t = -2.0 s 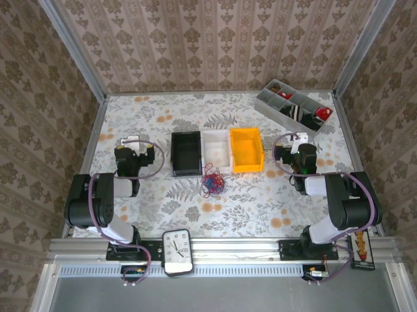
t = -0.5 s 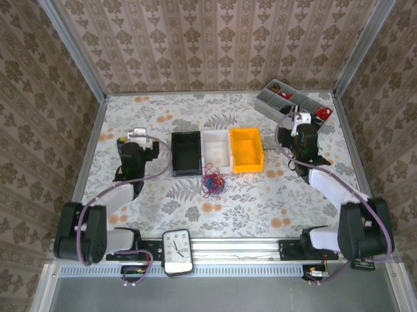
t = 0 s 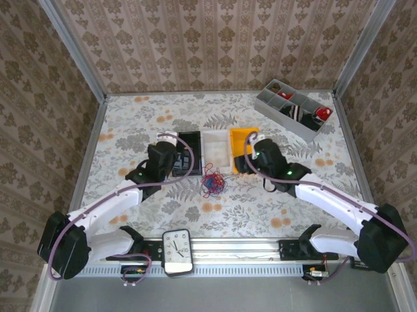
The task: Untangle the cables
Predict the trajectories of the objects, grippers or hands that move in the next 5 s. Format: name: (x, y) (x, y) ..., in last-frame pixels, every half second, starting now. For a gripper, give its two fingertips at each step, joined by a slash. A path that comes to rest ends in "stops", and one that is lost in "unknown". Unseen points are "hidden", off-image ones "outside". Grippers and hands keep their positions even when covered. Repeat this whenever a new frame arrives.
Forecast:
red cable: (212, 178) (212, 178) (212, 178) (212, 178) (212, 178) (217, 178) (228, 177) (238, 172) (245, 167) (244, 169) (250, 174)
red cable: (214, 185) (214, 185) (214, 185) (214, 185) (214, 185) (218, 185) (227, 184) (235, 183) (234, 184) (214, 186) (212, 187)
red cable: (214, 183) (214, 183) (214, 183) (214, 183) (214, 183) (218, 183) (227, 183) (236, 181) (235, 182) (215, 184) (212, 185)
red cable: (216, 181) (216, 181) (216, 181) (216, 181) (216, 181) (219, 180) (228, 180) (236, 178) (235, 178) (216, 180) (213, 181)
blue cable bundle: (213, 184) (213, 184) (213, 184) (213, 184) (213, 184) (217, 184) (227, 184) (236, 182) (236, 183) (216, 185) (216, 185)
robot's left gripper: (161, 145)/(185, 149) (153, 171)/(176, 165) (153, 177)/(174, 169) (157, 174)/(178, 167) (158, 175)/(180, 167) (173, 174)/(195, 175) (203, 175)/(221, 185) (227, 176)/(235, 185) (223, 181)/(224, 182) (196, 189)/(196, 189) (186, 189)/(186, 189)
robot's right gripper: (238, 158)/(255, 153) (207, 173)/(217, 167) (206, 172)/(215, 167) (206, 170)/(213, 165) (207, 173)/(212, 170) (214, 166)/(214, 166) (228, 166)/(228, 165) (242, 160)/(242, 161) (252, 152)/(253, 152) (279, 150)/(279, 151) (293, 161)/(293, 162)

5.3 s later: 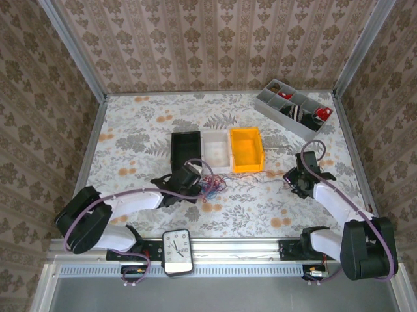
red cable: (253, 177) (255, 174) (286, 166) (304, 161) (293, 141) (266, 123) (251, 127) (244, 147) (245, 149) stops
red cable: (210, 187) (214, 187) (200, 187) (192, 187) (194, 185) (197, 181) (198, 181) (207, 183) (208, 185) (209, 188) (210, 189)
red cable: (211, 185) (214, 185) (200, 186) (192, 185) (193, 183) (197, 180) (198, 180) (207, 181) (207, 183) stops
red cable: (211, 181) (214, 182) (200, 182) (191, 182) (193, 180) (197, 177) (198, 177) (207, 179) (208, 179) stops
blue cable bundle: (216, 186) (220, 187) (208, 187) (201, 188) (202, 187) (204, 185) (205, 185) (211, 186) (210, 187) stops
robot's left gripper: (194, 189)/(195, 189) (200, 189)/(200, 189) (190, 188)/(190, 188) (169, 190)/(169, 190) (180, 185)/(181, 185) (182, 182)/(182, 182) (184, 182)/(184, 182) (190, 182)/(190, 182) (194, 183)/(194, 183) (186, 180)/(201, 186) (179, 181)/(195, 185)
robot's right gripper: (289, 177)/(297, 187) (293, 171)/(297, 175) (303, 162)/(304, 163) (327, 155)/(327, 155) (313, 123)/(313, 123) (283, 98)/(283, 98) (264, 112)/(264, 112) (251, 133)/(252, 133) (246, 136)/(257, 138) (218, 179)/(226, 176) (216, 196)/(221, 193)

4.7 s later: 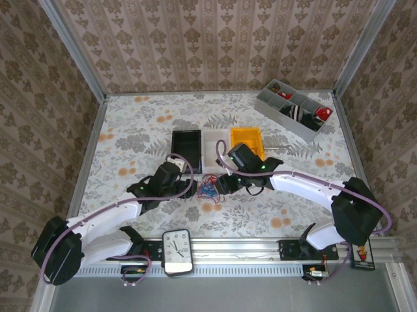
red cable: (210, 189) (210, 189) (211, 189) (214, 190) (223, 189) (245, 182) (294, 147) (290, 133) (278, 135) (267, 139) (259, 144)
blue cable bundle: (208, 189) (209, 189) (210, 189) (213, 191) (217, 191) (219, 189) (213, 188) stops
robot's left gripper: (178, 180)/(193, 183) (181, 180)/(196, 183) (187, 175)/(203, 180) (208, 178)/(214, 182) (212, 189)/(217, 193) (213, 190)/(213, 191) (200, 190)/(201, 190) stops
robot's right gripper: (217, 187)/(222, 185) (217, 197)/(222, 194) (220, 193)/(221, 193) (228, 190)/(229, 190) (237, 182)/(237, 182) (280, 160)/(281, 160) (330, 150)/(331, 150) (330, 132)/(331, 132) (296, 109)/(297, 109) (284, 116)/(285, 116) (291, 119)/(291, 119)

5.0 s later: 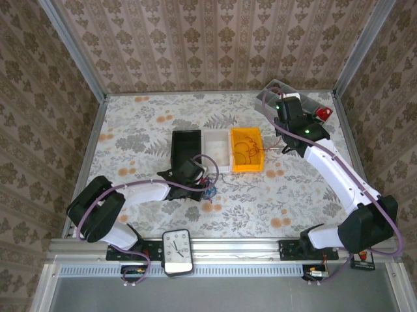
red cable: (259, 144) (244, 148) stops
robot's left gripper: (201, 191)/(201, 191) (201, 191)/(202, 191) (202, 191)/(202, 192) (202, 192)/(202, 192) (202, 192)/(202, 192) (203, 191)/(203, 191) (204, 192)/(204, 192) (198, 180)/(210, 186) (171, 175)/(187, 175) (171, 177)/(188, 177) (186, 176)/(202, 180)
robot's right gripper: (291, 119)/(291, 119) (263, 128)/(264, 128) (247, 135)/(248, 135) (246, 145)/(246, 145) (244, 146)/(247, 146) (244, 134)/(257, 133) (248, 133)/(261, 132) (227, 170)/(237, 166) (216, 207)/(221, 201) (214, 210)/(219, 204) (216, 201)/(216, 201)

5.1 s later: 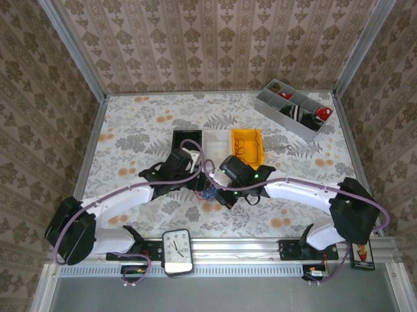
red cable: (208, 194) (218, 192) (236, 185) (257, 175) (302, 144) (275, 138) (256, 137) (251, 144) (249, 148) (247, 148) hidden
blue cable bundle: (210, 192) (215, 190) (222, 187) (223, 184) (223, 185) (220, 186) stops
robot's left gripper: (193, 175)/(208, 179) (207, 187)/(219, 195) (208, 189)/(219, 197) (210, 189)/(213, 191) (211, 190)/(212, 190) (206, 179)/(219, 186) (195, 164)/(211, 169) (194, 167)/(210, 171) stops
robot's right gripper: (217, 199)/(218, 199) (228, 192)/(228, 192) (255, 173)/(255, 173) (295, 165)/(296, 165) (319, 155)/(320, 155) (295, 131)/(296, 131) (276, 145)/(276, 146) (271, 155)/(271, 155) (263, 150)/(263, 150) (253, 150)/(253, 150) (248, 152)/(252, 151)

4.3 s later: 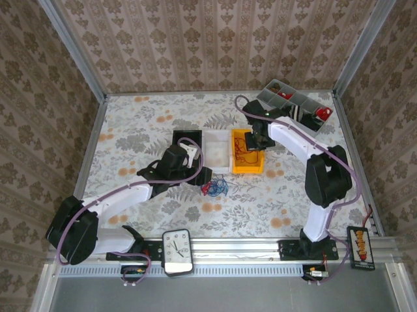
red cable: (205, 189) (205, 189) (205, 189) (205, 189) hidden hidden (203, 178) (214, 177) (225, 178) (235, 173) (248, 167)
blue cable bundle: (218, 187) (218, 187) (218, 187) (218, 187) (218, 187) (218, 187) (214, 186) (219, 186) (227, 189) (230, 185) (221, 181)
robot's left gripper: (194, 169)/(209, 173) (193, 169)/(209, 173) (192, 169)/(208, 173) (174, 172)/(192, 172) (152, 180)/(170, 175) (152, 180)/(170, 175) (157, 180)/(175, 175) (182, 181)/(198, 183) (208, 180)/(222, 188) (220, 185)/(223, 187) (207, 183)/(208, 183)
robot's right gripper: (256, 147)/(256, 147) (250, 155)/(250, 155) (246, 142)/(258, 140) (213, 182)/(221, 176) (200, 196)/(207, 189) (197, 189)/(205, 181) (201, 174)/(205, 172) (210, 173)/(211, 173) (222, 175)/(222, 175) (230, 166)/(230, 166) (256, 160)/(256, 160)

